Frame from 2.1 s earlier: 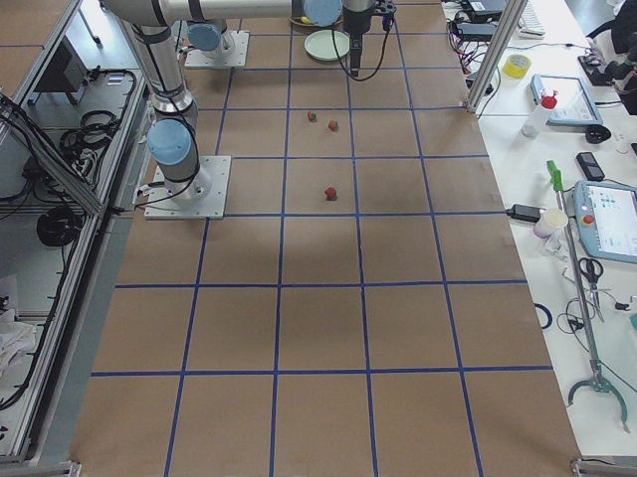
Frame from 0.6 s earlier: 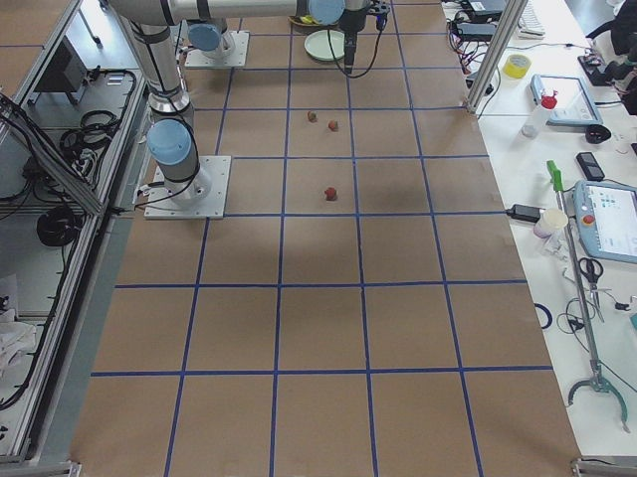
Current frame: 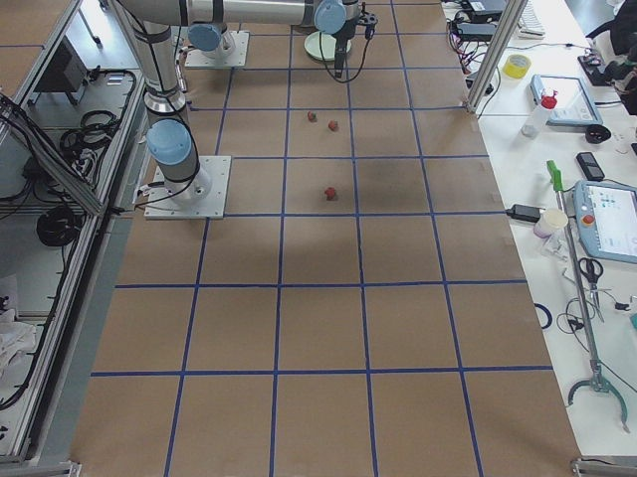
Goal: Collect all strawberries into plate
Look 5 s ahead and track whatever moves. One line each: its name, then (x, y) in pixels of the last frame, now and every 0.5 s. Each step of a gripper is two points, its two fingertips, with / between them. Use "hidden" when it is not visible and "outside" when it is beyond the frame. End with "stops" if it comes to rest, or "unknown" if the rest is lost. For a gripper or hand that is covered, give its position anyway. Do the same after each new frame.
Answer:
red strawberry: (312, 116) (312, 116) (312, 116) (312, 116) (312, 116) (316, 112) (320, 105) (324, 96) (328, 86) (328, 86) hidden
robot's right gripper: (341, 59)/(338, 76) (334, 67)/(331, 83) (322, 92)/(317, 108) (317, 105)/(312, 120) (314, 111)/(312, 118) (319, 107)/(318, 113) (332, 83)/(330, 90) (330, 78)/(328, 85) (341, 74)/(336, 90) (348, 94)/(344, 110) (339, 112)/(335, 127)

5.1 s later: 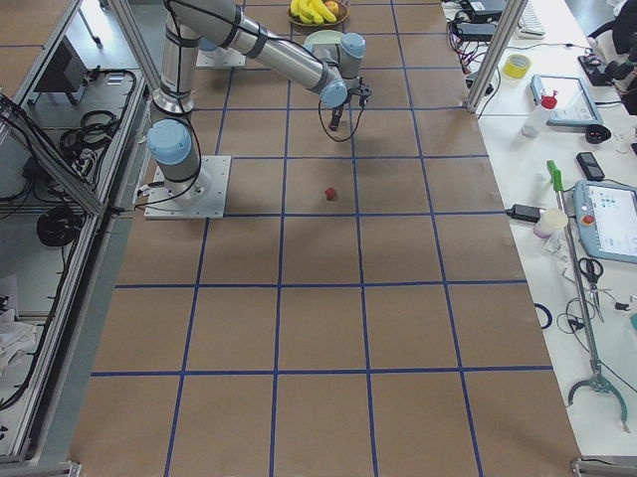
red strawberry: (333, 125) hidden hidden hidden hidden hidden hidden hidden hidden hidden (339, 94)
robot's right gripper: (338, 114)/(334, 128) (332, 122)/(330, 128) (338, 109)/(337, 115) (339, 91)/(337, 98) (340, 86)/(337, 95) (343, 87)/(339, 105) (351, 108)/(346, 126) (349, 142)/(347, 161) (339, 172)/(340, 193) (327, 184)/(328, 201) (329, 189)/(330, 197)

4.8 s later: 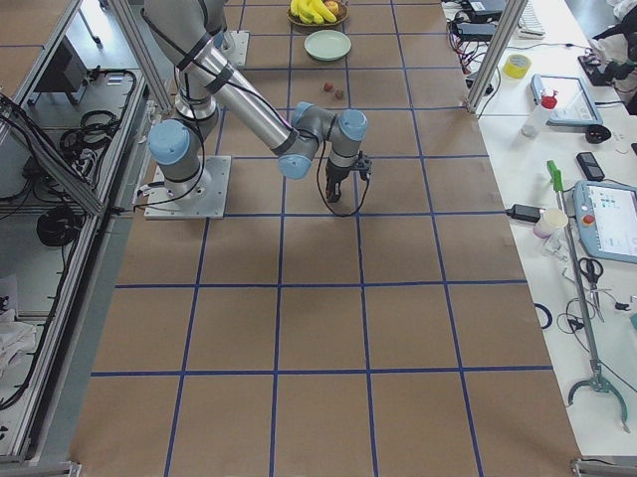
red strawberry: (330, 194) (338, 174) (343, 161) hidden hidden hidden hidden (324, 93) stops
robot's left gripper: outside outside outside outside outside outside outside outside outside outside/(342, 6) (349, 21)/(348, 34)
robot's right gripper: (328, 191)/(328, 199) (337, 172)/(337, 179) (341, 130)/(340, 137) (341, 99)/(339, 106) (336, 86)/(333, 93) (330, 83)/(328, 90) (333, 75)/(328, 91) (345, 74)/(340, 92) (358, 61)/(358, 80) (358, 49)/(359, 68) (360, 52)/(361, 72)

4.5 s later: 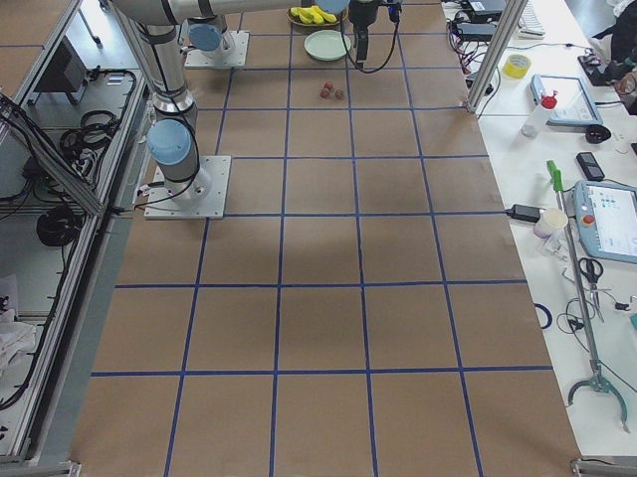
robot's left gripper: outside/(343, 8) (350, 23)/(349, 36) (356, 51)/(353, 63) (353, 71)/(348, 82) (349, 79)/(344, 90) (347, 87)/(343, 96) (346, 92)/(344, 95) (358, 78)/(356, 81) (361, 38)/(360, 42) (344, 24)/(343, 28) (334, 27)/(333, 31)

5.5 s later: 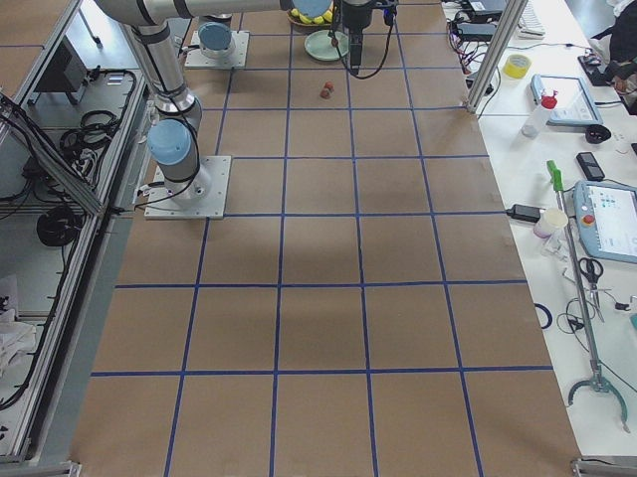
robot's left gripper: (335, 24)/(333, 32) (342, 23)/(340, 35) (338, 41)/(339, 53) (333, 56)/(336, 68) (329, 70)/(333, 81) (328, 75)/(331, 84) (330, 79)/(332, 83) (349, 59)/(350, 63) (348, 34)/(349, 39) (337, 30)/(338, 35) (334, 28)/(334, 34)

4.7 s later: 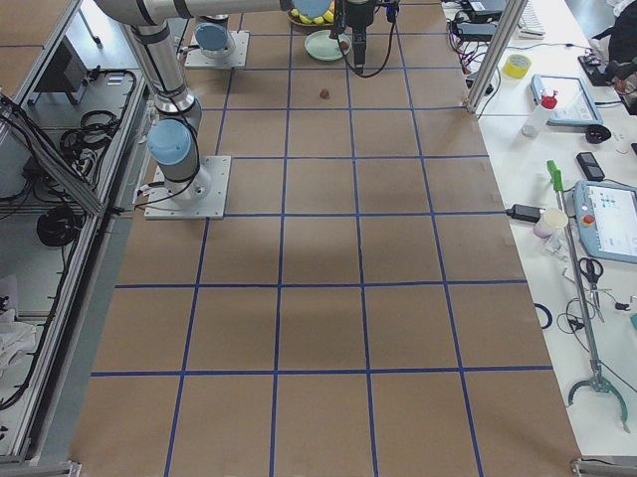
red strawberry: (324, 93) (324, 93) (324, 93) (324, 93) (324, 93) (324, 93) (324, 93) (324, 93) (329, 89) (340, 77) hidden
robot's left gripper: (335, 30)/(336, 35) (333, 27)/(334, 34) (337, 20)/(340, 35) (344, 34)/(346, 47) (341, 59)/(341, 71) (333, 74)/(332, 86) (327, 81)/(325, 93) (325, 86)/(323, 96) (327, 89)/(326, 93) (347, 60)/(347, 64) (346, 31)/(347, 35)

